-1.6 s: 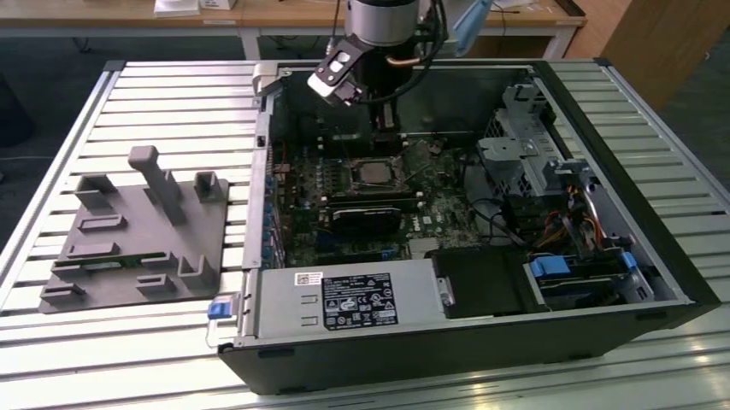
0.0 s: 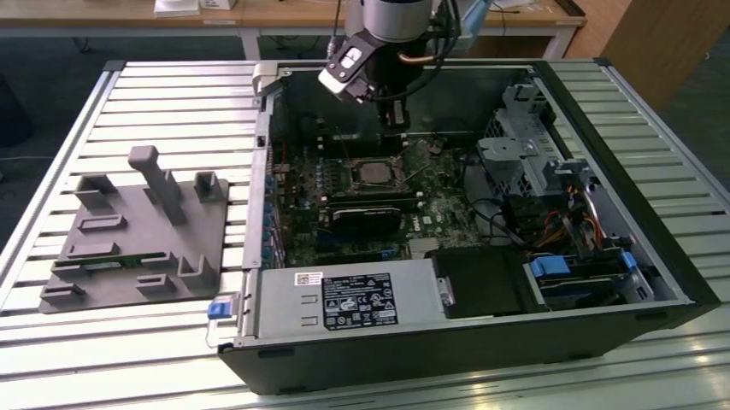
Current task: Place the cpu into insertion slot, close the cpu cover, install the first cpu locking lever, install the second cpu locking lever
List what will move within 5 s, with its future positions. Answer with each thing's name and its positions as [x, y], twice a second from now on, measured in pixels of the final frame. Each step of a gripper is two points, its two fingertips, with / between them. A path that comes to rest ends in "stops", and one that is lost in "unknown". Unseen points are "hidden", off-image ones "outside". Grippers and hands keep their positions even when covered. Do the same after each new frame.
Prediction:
gripper: [387, 152]/[386, 151] [393, 152]/[393, 151] [398, 151]/[398, 151] [403, 151]/[402, 151] [408, 151]/[408, 151] [413, 151]/[412, 151] [417, 151]/[417, 151] [418, 151]/[418, 151] [422, 151]/[422, 151] stops

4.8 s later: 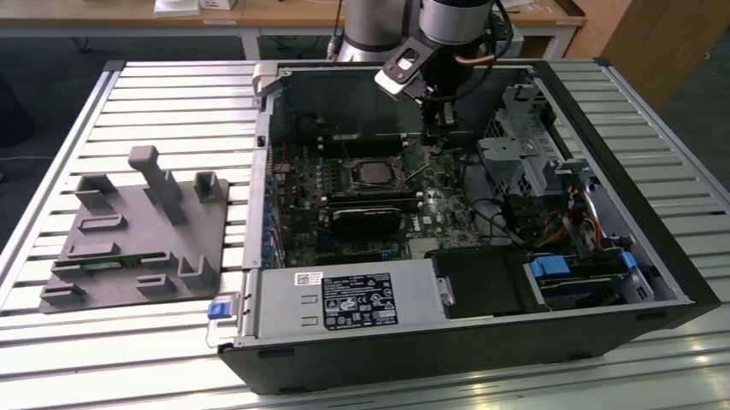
metal cpu cover: [416, 161] [416, 161] [416, 161] [416, 161] [416, 161] [416, 160] [413, 159] [411, 158] [409, 157] [406, 156] [402, 156]

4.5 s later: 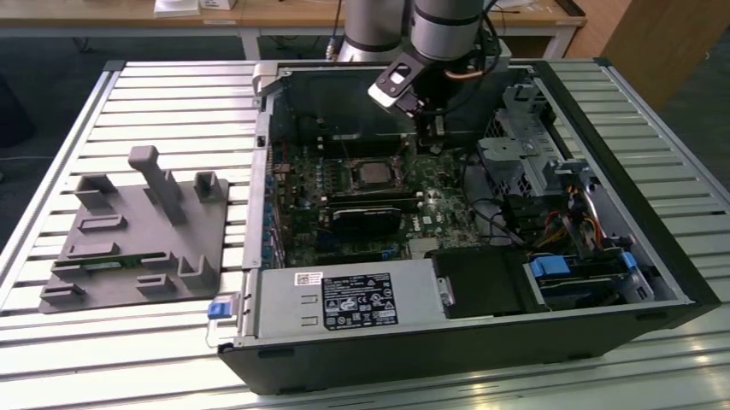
metal cpu cover: [406, 156] [402, 156] [398, 155] [384, 164] [375, 170] stops
gripper: [420, 159]/[420, 159] [417, 159]/[416, 159] [410, 160]/[410, 160] [404, 161]/[404, 160] [402, 163]/[402, 162] [395, 165]/[395, 164] [389, 166]/[389, 165] [385, 166]/[385, 166] [381, 166]/[380, 166] stops

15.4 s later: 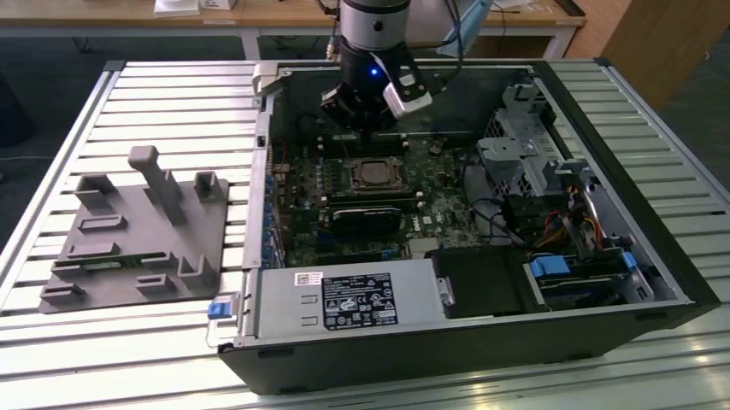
gripper: [363, 155]/[363, 155] [355, 155]/[354, 155] [347, 155]/[347, 155] [340, 156]/[339, 156] [336, 155]/[335, 155] [333, 151]/[332, 151] [331, 147]/[331, 147] [331, 145]/[331, 145] [335, 145]/[335, 145] [345, 144]/[345, 144] [358, 144]/[358, 144]

